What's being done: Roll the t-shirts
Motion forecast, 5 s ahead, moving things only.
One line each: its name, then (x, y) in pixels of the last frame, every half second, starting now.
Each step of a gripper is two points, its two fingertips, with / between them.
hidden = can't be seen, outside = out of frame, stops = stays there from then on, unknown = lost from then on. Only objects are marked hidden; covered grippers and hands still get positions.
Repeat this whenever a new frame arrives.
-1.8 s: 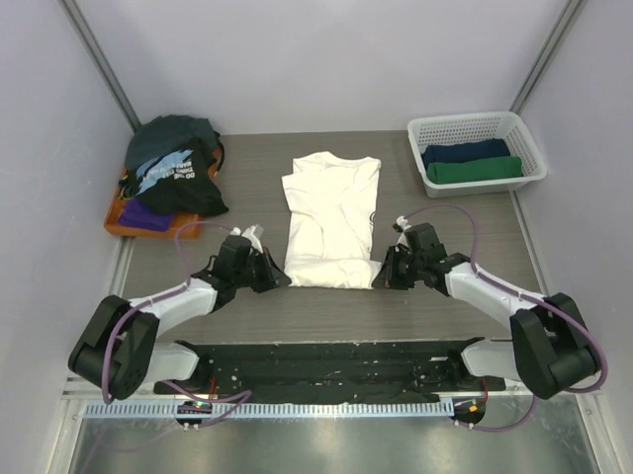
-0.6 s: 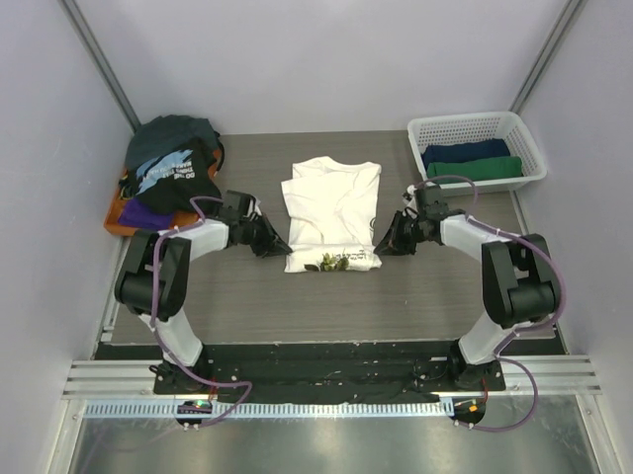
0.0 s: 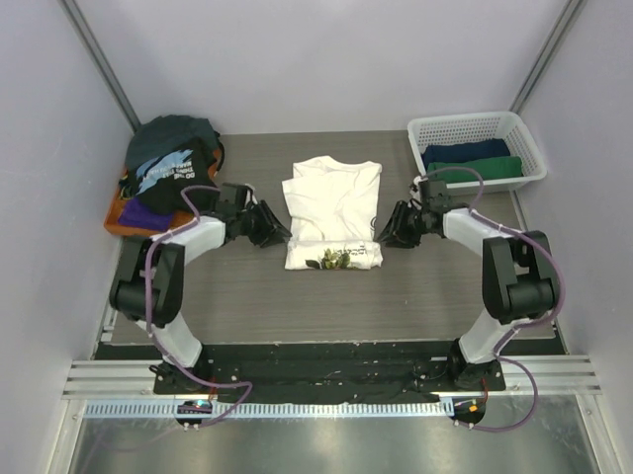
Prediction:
robot's left gripper: (284, 239)/(290, 234) (307, 244)/(308, 244) (309, 245)/(309, 245) (305, 237)/(305, 237) (335, 243)/(335, 243) (321, 244)/(321, 243) (292, 257)/(301, 256) (286, 268)/(295, 266) (286, 269)/(293, 267) (289, 263)/(289, 263) (291, 276)/(291, 276)
robot's right gripper: (379, 239)/(387, 243) (352, 249)/(352, 249) (340, 247)/(340, 247) (349, 235)/(349, 235) (346, 250)/(346, 250) (354, 252)/(354, 252) (374, 247)/(388, 251) (377, 261)/(389, 264) (378, 264)/(378, 264) (377, 264)/(377, 264) (376, 281)/(376, 281)

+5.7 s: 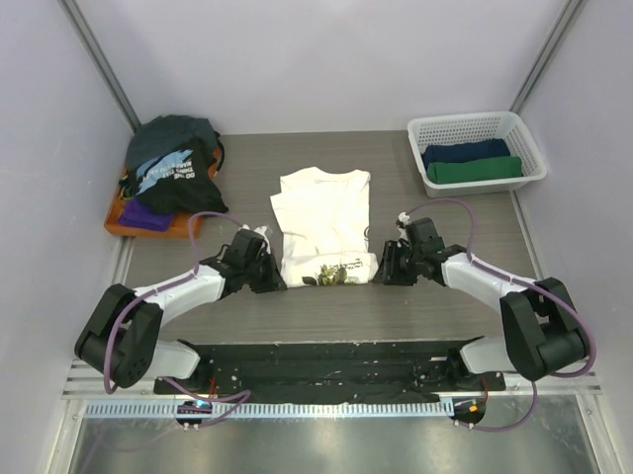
white floral t-shirt: (324, 227) (325, 227) (325, 232) (327, 237) (327, 228) (329, 216) (332, 204) stops
robot's left gripper: (285, 286)/(285, 286) (285, 283)/(285, 283) (284, 287)/(284, 287) (285, 291)/(285, 291) (285, 273)/(285, 273) (289, 246)/(289, 246) (292, 229)/(292, 228) (292, 228)/(293, 227) (292, 228)/(293, 227) (287, 229)/(292, 223) (304, 207)/(307, 204)
robot's right gripper: (374, 280)/(384, 282) (371, 275)/(374, 275) (370, 282)/(370, 282) (371, 289)/(371, 289) (370, 267)/(370, 267) (372, 243)/(372, 243) (372, 231)/(376, 234) (376, 214)/(378, 214) (332, 231)/(332, 231) (330, 219)/(330, 219) (331, 217)/(331, 217)

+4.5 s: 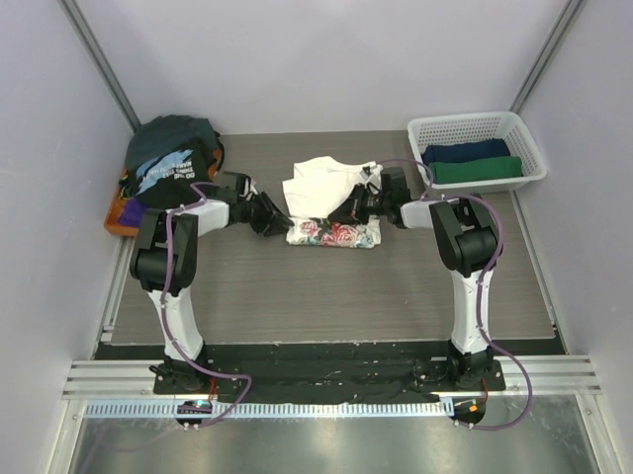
white floral t-shirt: (333, 203) (333, 203) (333, 203) (333, 204) (333, 204) (333, 204) (333, 204) (333, 208) (333, 216) (332, 224) (334, 247)
robot's left gripper: (288, 229)/(292, 223) (301, 207)/(305, 204) (310, 223)/(311, 222) (310, 223)/(311, 222) (302, 217)/(306, 214) (289, 246)/(302, 242) (288, 243)/(299, 242) (289, 244)/(298, 243) (290, 241)/(295, 241) (292, 248)/(292, 248) (291, 287)/(291, 287)
robot's right gripper: (330, 219)/(330, 219) (331, 217)/(331, 217) (335, 210)/(335, 210) (339, 236)/(339, 236) (343, 229)/(345, 231) (367, 237)/(384, 241) (375, 246)/(388, 249) (374, 245)/(379, 246) (375, 245)/(375, 245) (372, 255)/(372, 255) (384, 296)/(384, 296)

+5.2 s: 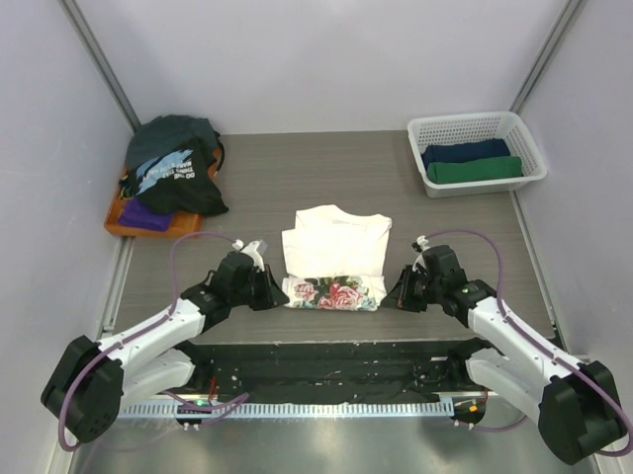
white floral t-shirt: (335, 260) (337, 259) (342, 247) (348, 235) (351, 233) (352, 233) (352, 233) (348, 227) (341, 227) (337, 231) (337, 235)
robot's left gripper: (287, 298)/(287, 298) (293, 291)/(293, 291) (299, 272)/(299, 271) (305, 258)/(305, 258) (305, 255)/(305, 255) (304, 253)/(305, 253) (305, 251)/(306, 251) (291, 242)/(297, 236) (262, 223)/(270, 217) (273, 248)/(280, 243) (295, 225)/(302, 221)
robot's right gripper: (384, 303)/(384, 303) (383, 305)/(383, 305) (379, 286)/(379, 286) (374, 267)/(393, 275) (343, 283)/(370, 263) (338, 288)/(350, 257) (342, 274)/(350, 254) (338, 259)/(339, 257) (322, 257)/(324, 255) (311, 254)/(313, 254) (306, 256)/(307, 256)

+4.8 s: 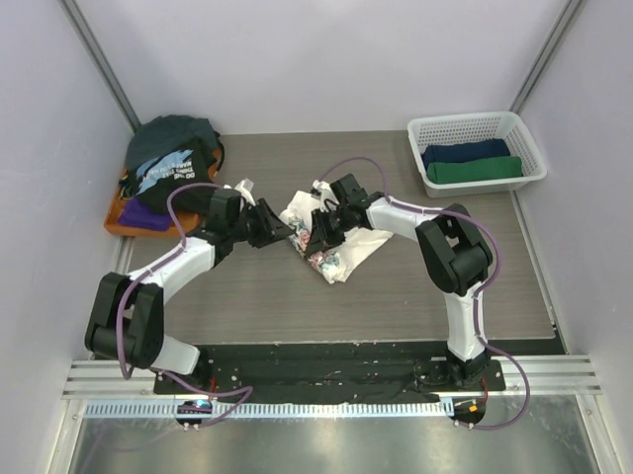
white floral t-shirt: (337, 234) (336, 237) (336, 238) (332, 238) (331, 239) (327, 243) (322, 247) stops
robot's left gripper: (285, 236)/(292, 231) (304, 224)/(310, 220) (310, 233)/(316, 230) (313, 233)/(319, 230) (313, 232)/(319, 230) (311, 235)/(316, 232) (302, 228)/(307, 224) (265, 241)/(282, 229) (269, 248)/(283, 233) (275, 236)/(280, 230) (278, 235)/(289, 222)
robot's right gripper: (308, 255)/(309, 254) (309, 256)/(310, 257) (311, 257)/(325, 260) (317, 266)/(336, 256) (325, 274)/(335, 265) (330, 278)/(332, 277) (325, 285)/(327, 286) stops

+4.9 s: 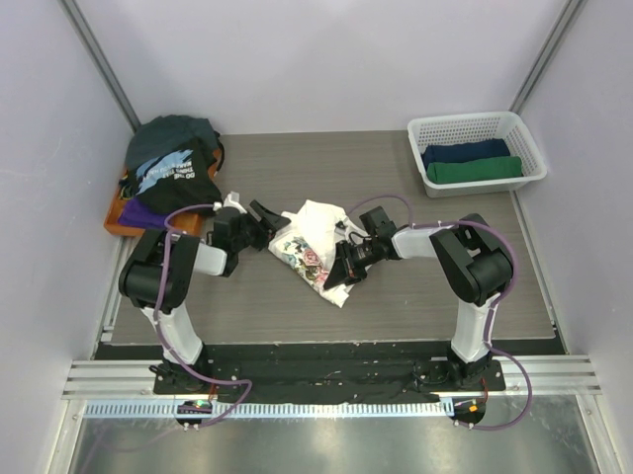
robot's left gripper: (278, 234)/(289, 221) (267, 245)/(281, 232) (277, 245)/(286, 237) (283, 244)/(283, 243) (283, 244)/(283, 243) (282, 244)/(283, 243) (283, 244)/(283, 243) (282, 245)/(282, 245) (280, 249)/(280, 249) stops
robot's right gripper: (326, 289)/(328, 289) (326, 289)/(328, 290) (327, 289)/(328, 290) (324, 287)/(332, 290) (334, 276)/(349, 277) (311, 276)/(311, 276) (320, 281)/(320, 281) (312, 278)/(335, 271) (298, 300)/(321, 272) (301, 291)/(316, 265) (307, 280)/(316, 265)

